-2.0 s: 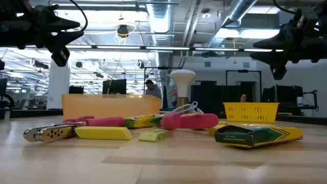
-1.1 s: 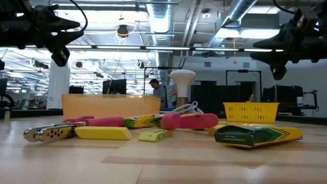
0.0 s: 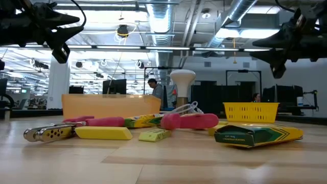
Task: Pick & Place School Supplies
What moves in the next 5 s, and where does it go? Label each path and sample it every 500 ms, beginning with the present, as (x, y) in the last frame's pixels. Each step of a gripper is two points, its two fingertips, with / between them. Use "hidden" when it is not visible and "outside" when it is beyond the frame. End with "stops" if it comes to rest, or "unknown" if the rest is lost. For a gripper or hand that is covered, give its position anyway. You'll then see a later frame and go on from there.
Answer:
robot's left gripper: (83, 29)/(80, 22) (85, 31)/(82, 24) (91, 46)/(90, 41) (97, 59)/(94, 56) (135, 78)/(134, 77) (140, 93)/(142, 89) (137, 113)/(140, 110) (146, 107)/(150, 101) (145, 110)/(149, 105) (140, 133)/(146, 131) (142, 133)/(143, 132)
robot's right gripper: (251, 47)/(249, 55) (255, 26)/(251, 34) (265, 8)/(258, 16) outside/(254, 8) outside/(230, 1) outside outside outside outside outside outside

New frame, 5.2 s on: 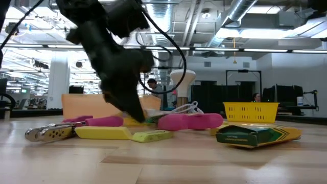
yellow and green crayon box: (144, 118) (142, 62) (128, 76) (121, 95) hidden hidden hidden hidden hidden hidden hidden
yellow and green crayon box: (197, 119) (197, 119) (197, 119) (197, 119) (197, 119) (197, 119) (197, 119) (197, 119) (198, 119) (216, 119) (189, 96)
robot's left gripper: (141, 120)/(142, 119) (150, 47)/(151, 45) (126, 86)/(127, 86) (121, 94)/(124, 94) (133, 77)/(132, 78) (154, 73)/(150, 76) (179, 100)/(173, 107) (188, 97)/(180, 104) (193, 97)/(185, 105) (208, 126)/(198, 134) (208, 119)/(206, 122)

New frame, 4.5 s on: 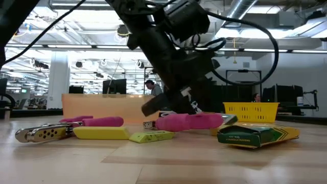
yellow and green crayon box: (216, 119) (189, 96) (163, 73) (147, 60) hidden hidden hidden hidden hidden hidden hidden
robot's left gripper: (208, 126)/(198, 134) (208, 119)/(206, 122) (184, 61)/(183, 63) (121, 75)/(120, 77) (112, 92)/(108, 97) (140, 52)/(139, 49) (180, 77)/(182, 72) (219, 91)/(227, 83) (250, 97)/(265, 86) (259, 128)/(277, 122) (266, 149)/(284, 146)

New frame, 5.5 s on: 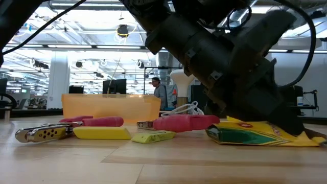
yellow and green crayon box: (265, 134) (269, 74) (229, 79) (178, 58) (122, 74) (117, 92) hidden hidden hidden hidden hidden
robot's left gripper: (288, 131)/(295, 129) (289, 64)/(292, 62) (244, 73)/(245, 72) (190, 56)/(190, 56) (133, 73)/(133, 73) (128, 90)/(129, 90) (130, 87)/(132, 86) (143, 76)/(144, 73) (143, 62)/(142, 59) (112, 90)/(111, 89) (108, 87)/(106, 84)
robot's right gripper: outside outside outside outside outside outside outside outside outside (195, 36)/(196, 47) (188, 53)/(190, 65)

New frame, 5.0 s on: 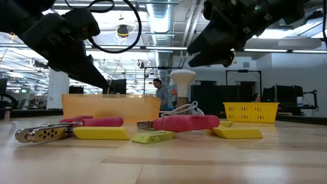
pink-handled metal hole punch: (181, 123) (181, 123) (181, 123) (181, 123) (181, 123) (178, 119) (175, 87) (199, 74) (229, 81) (247, 85) (253, 85)
robot's right gripper: (188, 53)/(190, 65) (193, 57)/(194, 71) (195, 93)/(198, 106) (195, 98)/(199, 111) (188, 119)/(192, 130) (180, 129)/(181, 131) (166, 96)/(167, 98) (202, 80)/(202, 80) (236, 86)/(236, 85) (251, 84)/(251, 83) (255, 83)/(254, 82)

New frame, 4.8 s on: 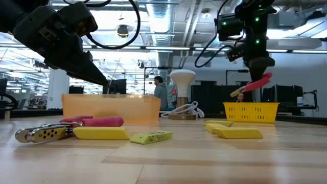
pink-handled metal hole punch: (252, 85) (255, 86) (253, 92) (250, 99) (247, 106) (247, 113) stops
robot's left gripper: (108, 83)/(105, 80) (108, 83)/(105, 80) (108, 82)/(106, 79) (108, 82)/(106, 79) (108, 82)/(106, 79) (108, 82)/(106, 79) (99, 91)/(92, 89) (84, 99)/(69, 104) (88, 125)/(71, 133) (103, 112)/(88, 122) (112, 96)/(99, 107)
robot's right gripper: (255, 83)/(254, 82) (256, 83)/(255, 83) (254, 91)/(253, 91) (248, 96)/(247, 95) (250, 98)/(245, 94) (247, 95)/(244, 91) (204, 66)/(203, 68) (197, 47)/(194, 52) (190, 42)/(187, 48) stops

